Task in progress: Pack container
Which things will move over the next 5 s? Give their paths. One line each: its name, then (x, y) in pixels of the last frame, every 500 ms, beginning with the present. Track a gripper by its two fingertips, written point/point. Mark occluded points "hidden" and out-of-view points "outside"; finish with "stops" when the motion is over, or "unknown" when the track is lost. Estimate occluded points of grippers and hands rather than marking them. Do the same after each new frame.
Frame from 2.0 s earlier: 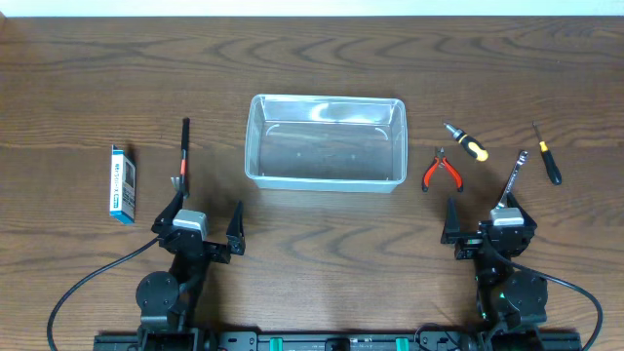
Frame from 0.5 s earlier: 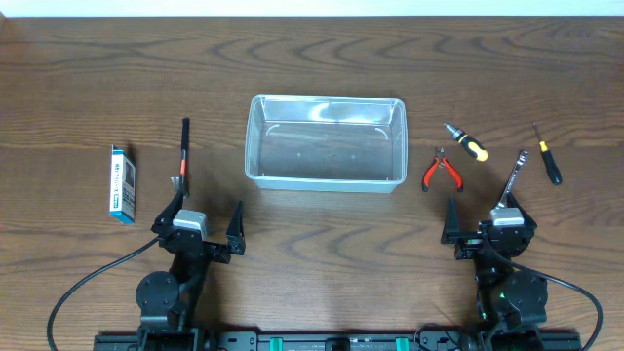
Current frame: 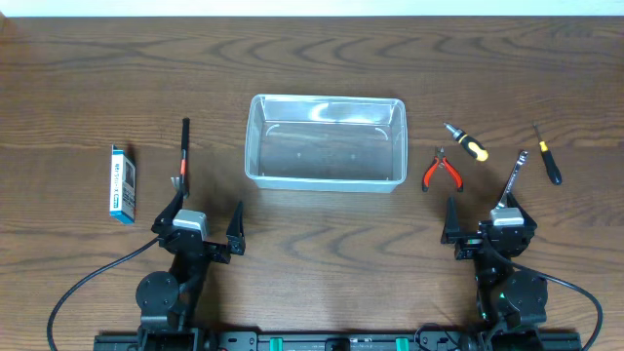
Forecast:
robot's left gripper: (193, 190)/(244, 203) (194, 192)/(244, 204) (185, 202)/(236, 205) (188, 203)/(238, 204) (188, 204)/(238, 205) (188, 204)/(238, 205) (189, 209)/(238, 210) stops
robot's right gripper: (450, 198)/(505, 194) (446, 198)/(495, 199) (454, 202)/(510, 206) (454, 193)/(509, 183) (450, 183)/(493, 167) (442, 185)/(479, 167) (437, 184)/(471, 165) (437, 183)/(470, 163) (436, 187)/(468, 168) (448, 179)/(460, 172) (452, 177)/(454, 176)

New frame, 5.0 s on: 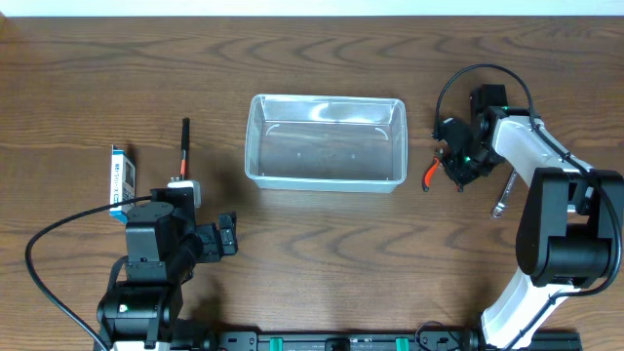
red-handled pliers: (442, 171) (440, 164) (420, 89) (340, 139) (337, 158) stops
robot's right gripper: (452, 177)/(454, 176) (451, 173)/(453, 172) (419, 93)/(422, 90) (347, 130)/(348, 127) (344, 158)/(347, 152) (340, 167)/(353, 138) (448, 85)/(496, 47) (462, 121)/(499, 98) (452, 141)/(485, 120) (450, 155)/(480, 136) (456, 153)/(477, 140)

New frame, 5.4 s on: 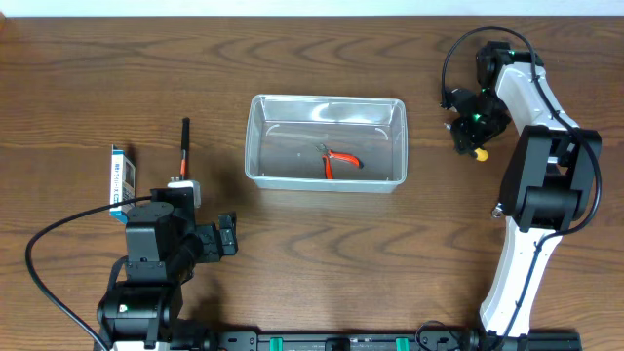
stubby yellow and black screwdriver: (467, 142) (467, 143) (466, 143) (437, 100) (375, 112) (345, 153) stops
robot's right gripper: (459, 151)/(474, 142) (462, 150)/(470, 144) (462, 149)/(470, 144) (468, 98)/(479, 91) (352, 126)/(355, 113) (345, 159)/(347, 149) (344, 160)/(354, 128) (510, 79)/(574, 98) (536, 141)/(583, 176) (495, 178)/(533, 206) (481, 184)/(517, 207)

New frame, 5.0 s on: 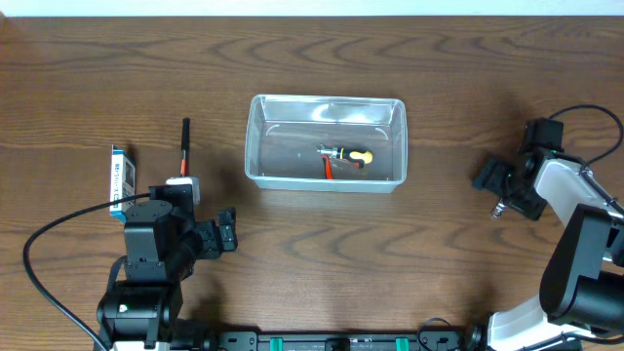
stubby yellow and black screwdriver: (346, 154) (346, 154) (346, 154) (346, 154) (346, 154) (346, 154) (346, 154) hidden (343, 126) stops
silver wrench: (510, 183) (510, 183) (508, 183) (503, 182) (470, 161) (362, 124) (337, 156) (337, 166) stops
robot's right gripper: (481, 184)/(517, 207) (487, 183)/(512, 198) (494, 187)/(503, 192) (497, 189)/(499, 190) (480, 145)/(483, 145) (363, 135)/(364, 132) (348, 162)/(349, 160) (356, 157)/(368, 128) (483, 98)/(539, 72) (535, 147)/(584, 138) (533, 166)/(580, 160)

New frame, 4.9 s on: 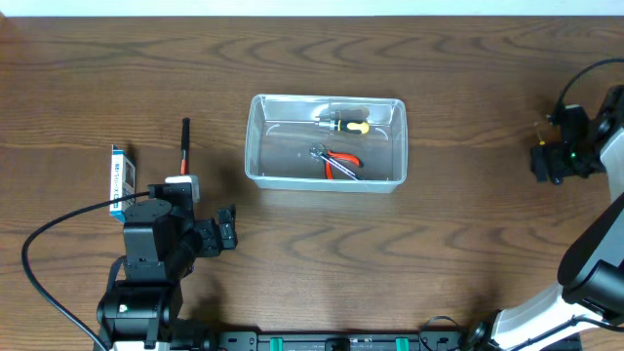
slim black and yellow screwdriver: (547, 156) (547, 156) (547, 156) (544, 156) (539, 155) (537, 156) (532, 129) hidden hidden (339, 180) (339, 180)
robot's left gripper: (188, 202)/(237, 203) (188, 202)/(237, 203) (188, 202)/(237, 203) (188, 202)/(237, 203) (188, 202)/(237, 203) (188, 202)/(237, 203) (188, 202)/(237, 203) (188, 202)/(237, 203) (188, 202)/(237, 203) (188, 202)/(237, 203) (161, 196)/(218, 194)
robot's right gripper: (531, 167)/(579, 160) (521, 176)/(564, 171) (520, 171)/(563, 167) (523, 167)/(550, 165) (531, 166)/(542, 166) (533, 166)/(540, 166) (532, 145)/(539, 144) (435, 113)/(440, 108) (348, 165)/(350, 160) (348, 176)/(355, 155) (395, 55)/(443, 20)

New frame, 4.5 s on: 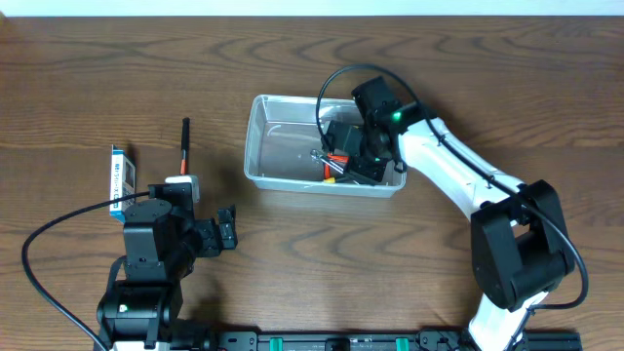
small hammer with black and orange handle: (183, 159) (183, 159) (183, 159) (183, 159) (183, 159) (183, 159) (184, 159) (185, 159) (186, 159) (186, 159) (194, 132)
robot's left gripper: (188, 202)/(237, 203) (161, 196)/(218, 194) (150, 169)/(201, 168) (160, 156)/(205, 163) (171, 175)/(213, 181) (177, 184)/(217, 189) (182, 185)/(211, 189) (187, 184)/(205, 186) (189, 179)/(200, 180) (191, 178)/(194, 178) (190, 181)/(193, 181)
robot's right gripper: (348, 176)/(355, 155) (395, 55)/(443, 20) (565, 46)/outside (583, 48)/outside stops

